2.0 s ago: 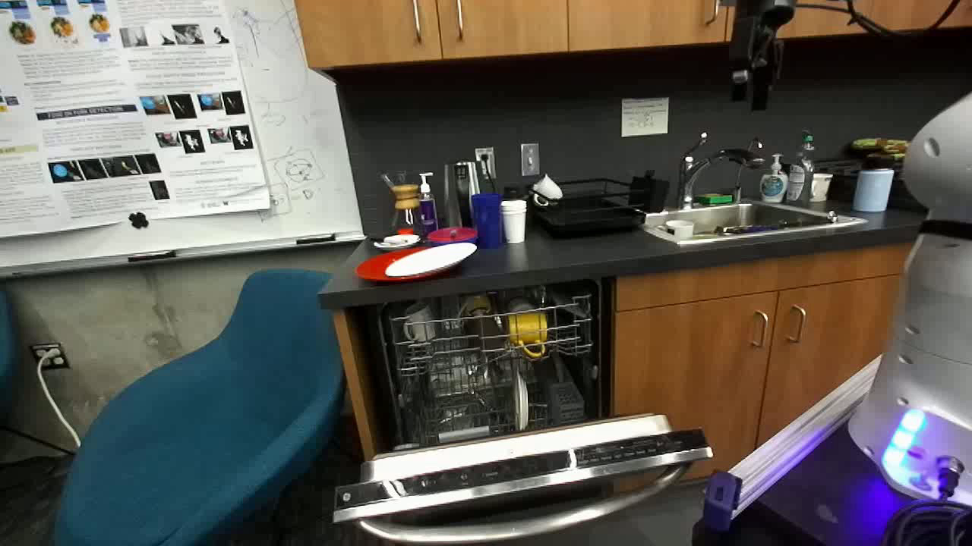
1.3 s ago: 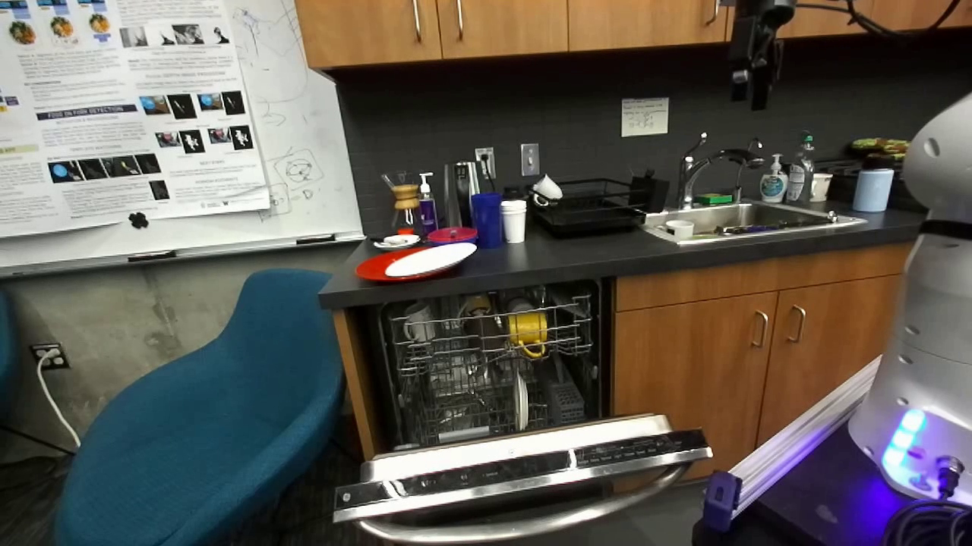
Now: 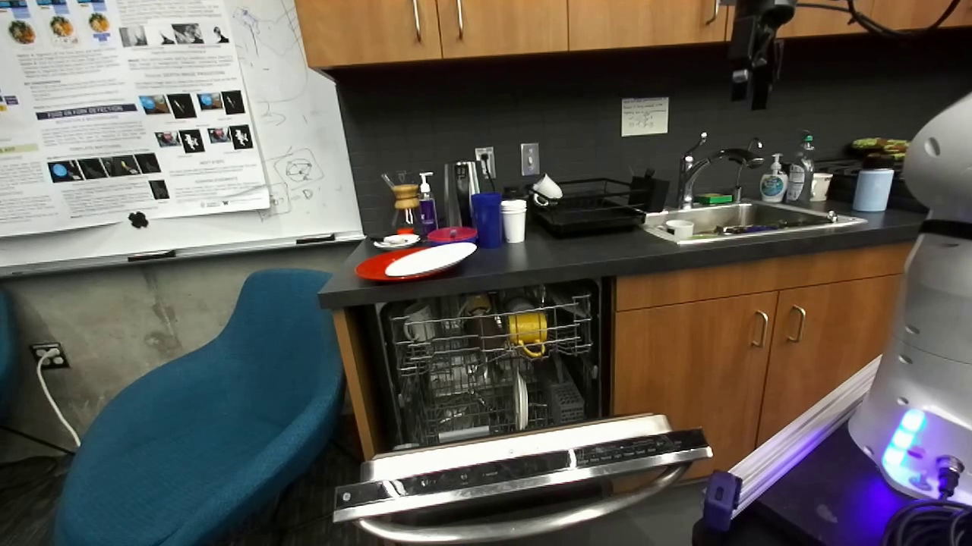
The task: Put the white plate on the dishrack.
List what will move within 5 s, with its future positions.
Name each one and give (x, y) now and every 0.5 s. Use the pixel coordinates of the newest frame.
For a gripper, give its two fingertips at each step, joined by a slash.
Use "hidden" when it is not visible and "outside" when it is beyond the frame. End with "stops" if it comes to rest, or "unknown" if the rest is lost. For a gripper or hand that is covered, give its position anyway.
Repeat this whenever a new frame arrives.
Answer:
gripper: (755, 114)/(738, 106) (755, 114)/(738, 106) (744, 116)/(726, 105) (640, 132)/(619, 121) (552, 169)/(531, 171) (505, 189)/(483, 198) (476, 207)/(451, 217) (455, 196)/(427, 202) (464, 200)/(436, 205) (478, 211)/(448, 213) (484, 232)/(451, 232)

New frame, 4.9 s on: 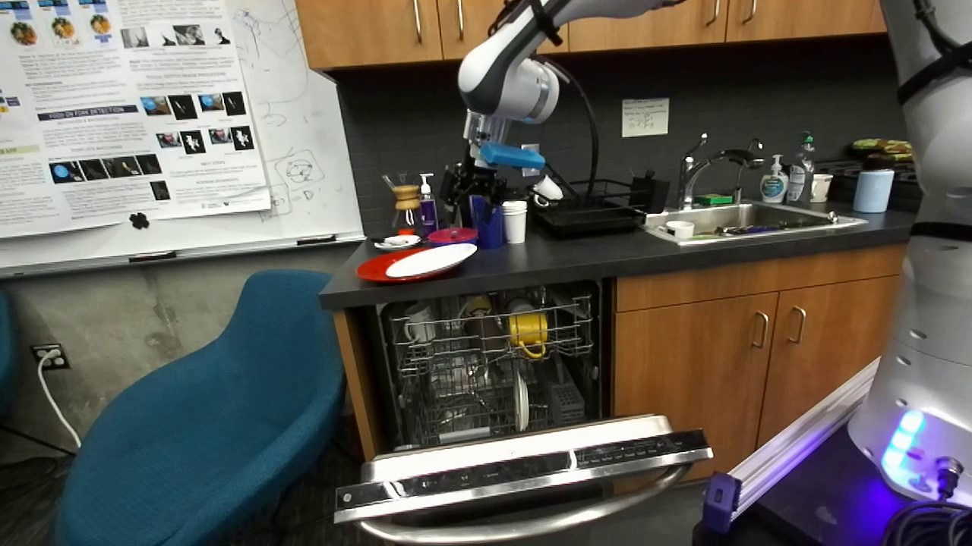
gripper: (484, 225)/(452, 225) (485, 244)/(452, 244) (475, 236)/(442, 234) (484, 244)/(451, 240) (482, 251)/(448, 246) (474, 258)/(440, 251) (472, 252)/(439, 244) (469, 247)/(437, 239) (480, 245)/(449, 239) (481, 250)/(450, 244) (481, 260)/(450, 254)

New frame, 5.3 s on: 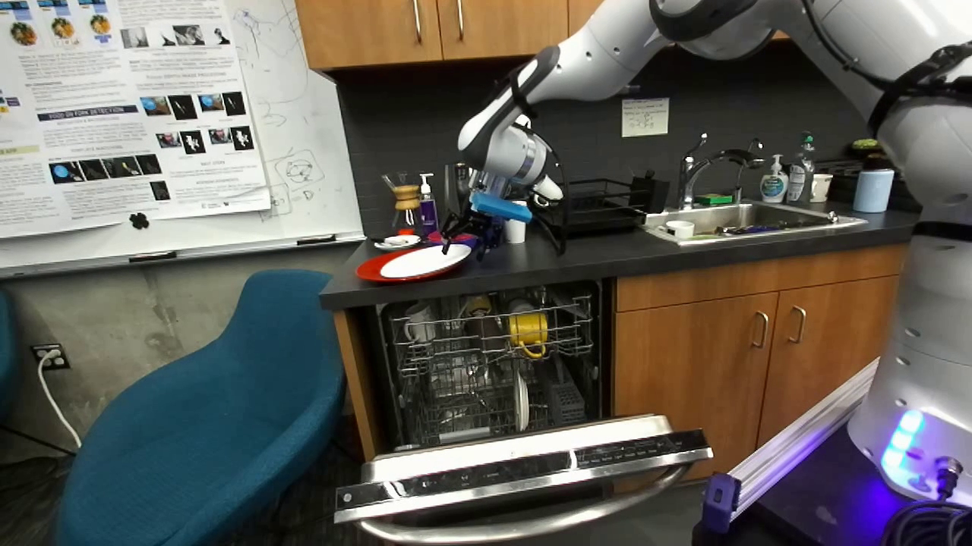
white plate: (425, 261) (425, 261) (421, 258) (420, 248) (415, 220) (439, 178) (463, 136) (503, 109) (539, 109) (554, 97) (544, 89)
gripper: (476, 261)/(445, 254) (469, 262)/(448, 257) (463, 257)/(455, 255) (458, 239)/(455, 238) (442, 204)/(440, 203) (429, 158)/(427, 157) (490, 127)/(488, 127) (535, 96)/(533, 96) (570, 95)/(568, 96) (583, 82)/(581, 82) (569, 71)/(568, 72)

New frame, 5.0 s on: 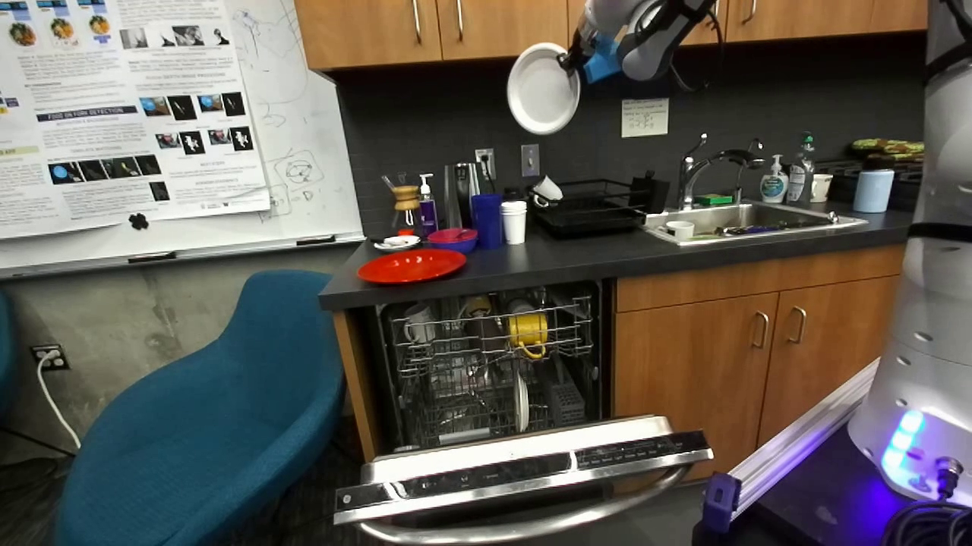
white plate: (544, 89) (541, 107) (544, 128) (547, 140) (549, 148) (552, 156) (557, 150) (553, 153) (560, 160) (568, 167) (565, 172)
gripper: (569, 71)/(568, 72) (562, 88)/(560, 89) (563, 109)/(561, 110) (568, 124)/(567, 125) (572, 130)/(570, 131) (570, 141)/(568, 142) (575, 134)/(573, 135) (570, 138)/(569, 139) (577, 144)/(575, 145) (584, 152)/(583, 153) (580, 157)/(579, 158)

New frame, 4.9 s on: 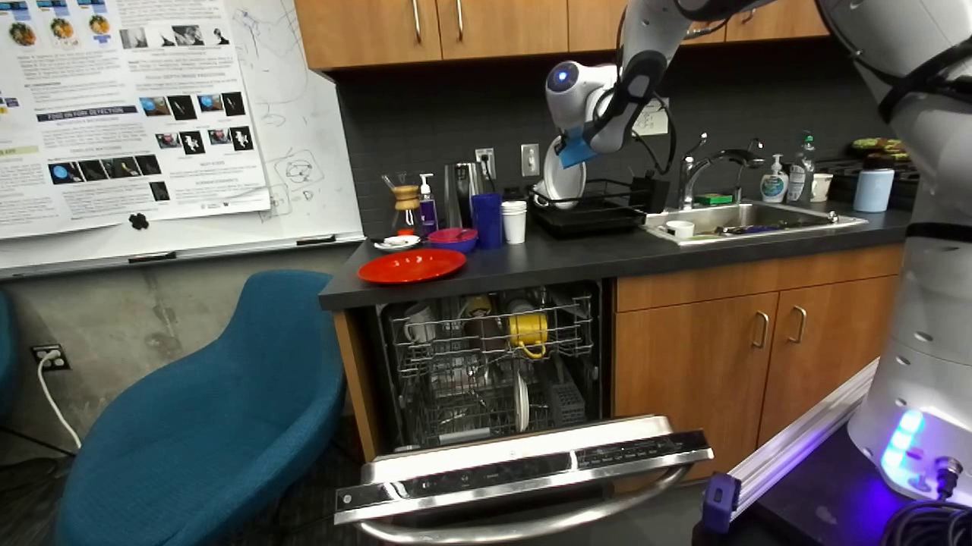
white plate: (565, 171) (564, 174) (566, 181) (566, 182) (566, 187) stops
gripper: (581, 156)/(579, 157) (579, 160)/(578, 161) (583, 167)/(581, 168) (582, 168)/(581, 169) (580, 176)/(578, 176) (584, 179)/(574, 183) (586, 179)/(572, 184) (586, 179)/(572, 184) (581, 182)/(558, 188) (583, 177)/(554, 185) (597, 160)/(568, 172)

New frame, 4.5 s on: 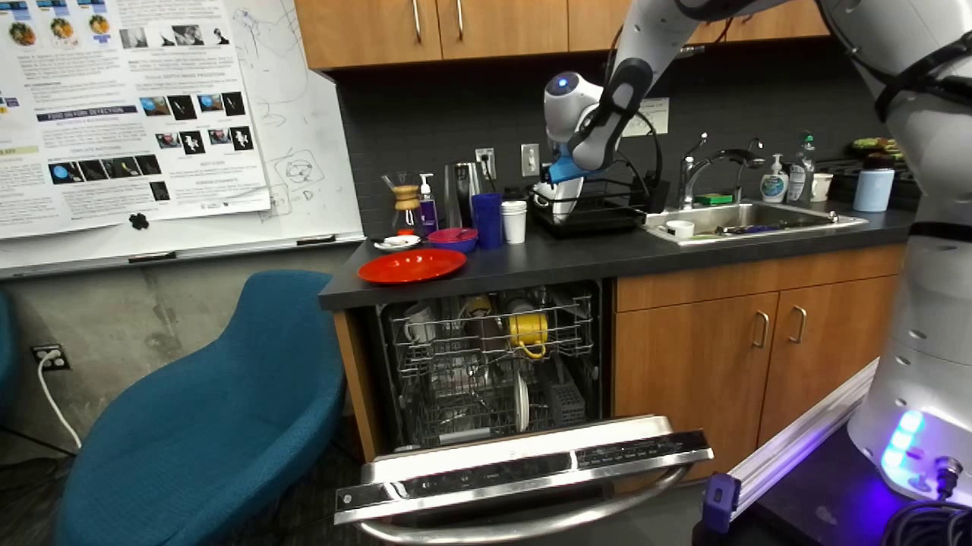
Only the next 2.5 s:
gripper: (582, 179)/(553, 186) (596, 159)/(568, 172) (591, 171)/(561, 182) (601, 164)/(569, 175) (629, 194)/(598, 207) (696, 193)/(670, 204)

